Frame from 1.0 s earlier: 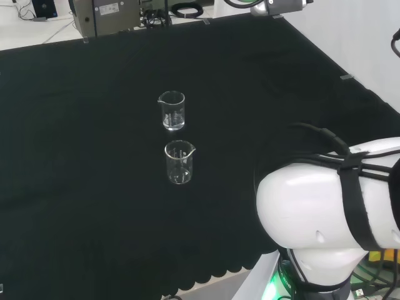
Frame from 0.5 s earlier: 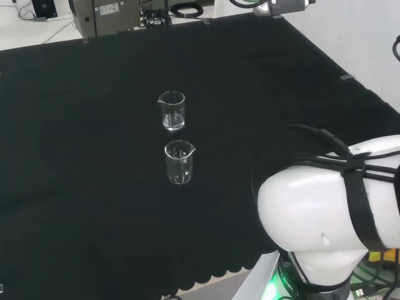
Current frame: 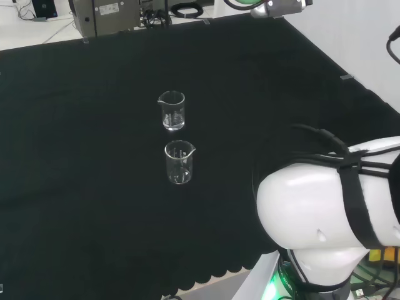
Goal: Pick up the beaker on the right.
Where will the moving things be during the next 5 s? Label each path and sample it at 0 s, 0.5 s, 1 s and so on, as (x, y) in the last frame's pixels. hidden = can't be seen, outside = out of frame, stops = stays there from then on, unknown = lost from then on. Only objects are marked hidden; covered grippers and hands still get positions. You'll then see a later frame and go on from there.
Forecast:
robot's hand: outside outside (209, 3) (207, 23) (220, 32) (210, 55) (194, 73) (189, 87) (183, 94) (182, 93) (175, 99)

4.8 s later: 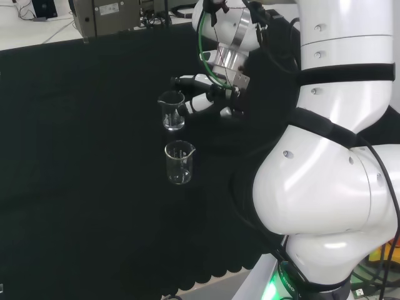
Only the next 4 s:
glass beaker with clear liquid: (173, 111) (173, 111) (173, 111) (172, 111) (172, 111) (171, 111) (172, 110) (174, 103) (178, 89)
robot's hand: (178, 97) (174, 98) (172, 100) (168, 102) (168, 102) (164, 103) (165, 106) (167, 104) (169, 87)

